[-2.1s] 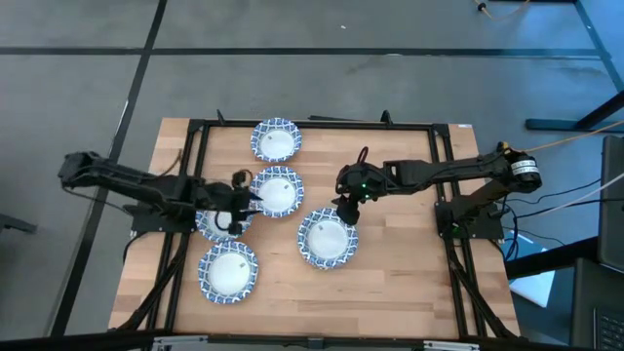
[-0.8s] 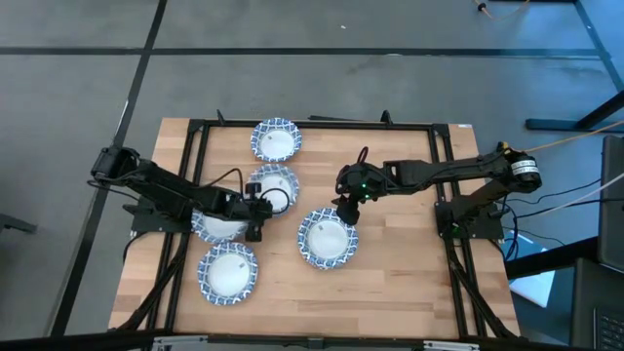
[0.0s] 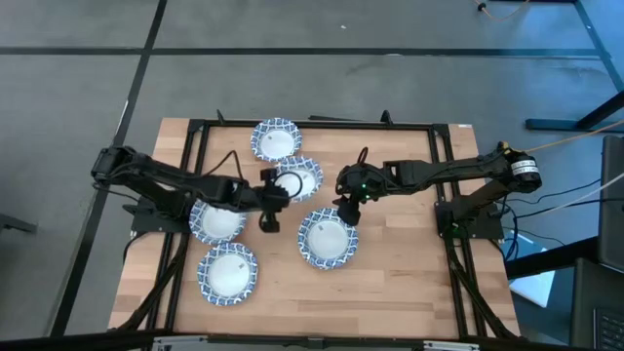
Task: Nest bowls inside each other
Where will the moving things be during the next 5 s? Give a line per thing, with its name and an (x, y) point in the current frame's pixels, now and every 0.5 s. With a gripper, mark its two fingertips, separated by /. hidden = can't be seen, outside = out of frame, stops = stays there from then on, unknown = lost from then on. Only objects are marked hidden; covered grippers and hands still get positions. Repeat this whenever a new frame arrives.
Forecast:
blue patterned paper bowl: (328, 238) (328, 238) (328, 238) (326, 231) (324, 224) stops
blue patterned paper bowl: (295, 179) (314, 210) (328, 235) (326, 229) (324, 222) stops
robot's left gripper: (291, 199)/(291, 199) (300, 228)/(300, 228) (313, 252)/(313, 252) (316, 240)/(315, 246) (310, 209)/(310, 219) (295, 182)/(295, 192) (272, 160)/(274, 168) (274, 153)/(276, 162) (275, 159)/(276, 168) (283, 161)/(284, 169) (276, 156)/(277, 164)
robot's right gripper: (333, 203)/(337, 193) (354, 206)/(359, 196) (358, 197)/(364, 188) stops

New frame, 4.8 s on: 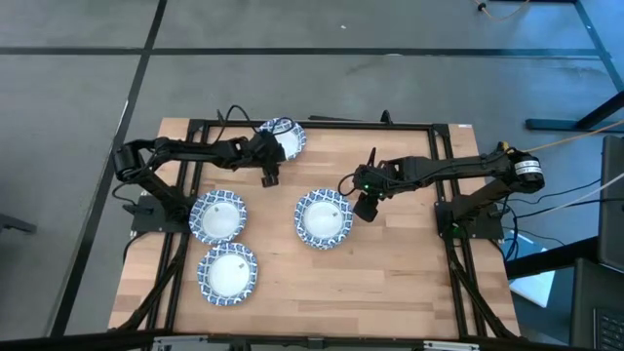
blue patterned paper bowl: (281, 140) (280, 141) (283, 144) (295, 153) (310, 172) (329, 196) (323, 214) (325, 218) stops
robot's left gripper: (280, 156)/(282, 164) (273, 158)/(274, 165) (277, 165)/(277, 165) (288, 164)/(288, 164) (304, 198)/(304, 198) (322, 215)/(322, 215) (314, 230)/(314, 230) (319, 235)/(319, 235) (320, 238)/(320, 241) (328, 230)/(328, 239) (324, 222)/(325, 231)
robot's right gripper: (360, 199)/(366, 190) (360, 199)/(366, 190) (361, 195)/(367, 186) (375, 184)/(380, 174) (377, 192)/(379, 182) (378, 195)/(380, 185) (383, 200)/(385, 190) stops

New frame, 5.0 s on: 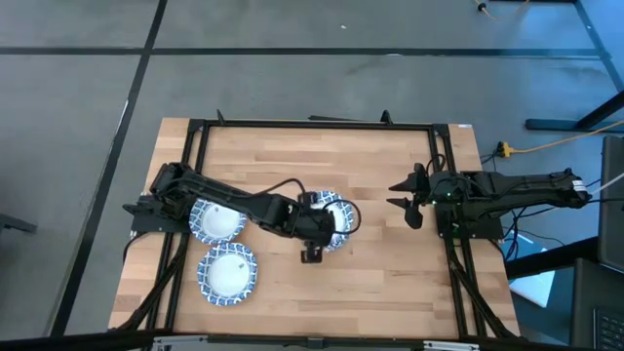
blue patterned paper bowl: (217, 216) (217, 216) (217, 216) (217, 216) (217, 216) (216, 216) (216, 216) (216, 217) (218, 216) (248, 208) (285, 199)
robot's left gripper: (324, 222)/(325, 231) (285, 201)/(287, 210) (238, 211)/(243, 217) (244, 213)/(249, 218) (248, 209)/(254, 215) (246, 208)/(256, 217) (240, 215)/(252, 221) (237, 222)/(248, 228) (241, 225)/(243, 226) (249, 215)/(249, 215) (291, 183)/(291, 183)
robot's right gripper: (387, 201)/(389, 190) (387, 200)/(389, 190) (385, 198)/(387, 188) (383, 197)/(385, 186) (382, 194)/(384, 183) (381, 187)/(383, 177) stops

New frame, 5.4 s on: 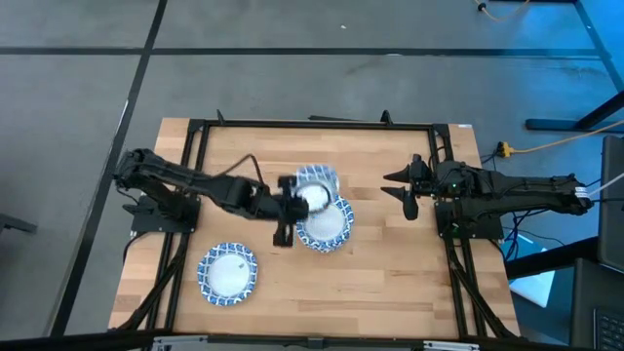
blue patterned paper bowl: (314, 191) (320, 209) (322, 215) stops
blue patterned paper bowl: (227, 273) (227, 273) (227, 273) (227, 273) (227, 273) (227, 273) (227, 273) (228, 272) (230, 275) (245, 280) (287, 258)
robot's left gripper: (305, 211)/(305, 211) (318, 232)/(318, 232) (317, 229)/(317, 230) (317, 229)/(317, 237) (311, 231)/(311, 240) (259, 246)/(256, 254) (251, 248)/(247, 256) (250, 245)/(245, 253) (252, 249)/(249, 253) (256, 252)/(256, 252) (284, 238)/(284, 238)

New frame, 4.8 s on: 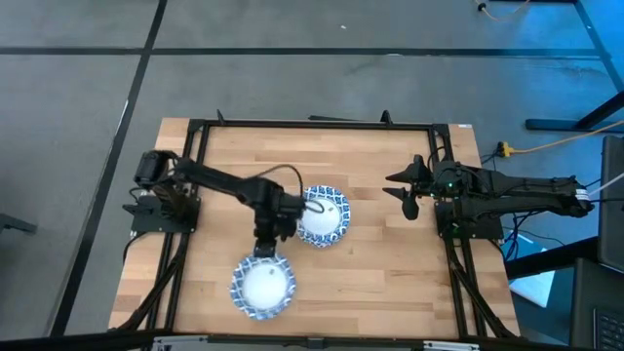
blue patterned paper bowl: (263, 286) (322, 216) stops
robot's left gripper: (269, 256)/(269, 256) (304, 197)/(304, 197) (304, 194)/(304, 194) (304, 198)/(306, 199) (308, 194)/(312, 198) (297, 150)/(302, 157) (277, 121)/(283, 131) (260, 134)/(267, 143) (245, 151)/(251, 158) (241, 162)/(247, 169) (239, 162)/(246, 168)
robot's right gripper: (383, 189)/(386, 179) (383, 189)/(386, 179) (383, 189)/(386, 179) (384, 190)/(386, 179) (384, 190)/(386, 179) (384, 189)/(387, 179) (387, 178)/(390, 166) (388, 172)/(392, 160) (382, 170)/(385, 159) (381, 181)/(383, 173) (383, 181)/(385, 173)

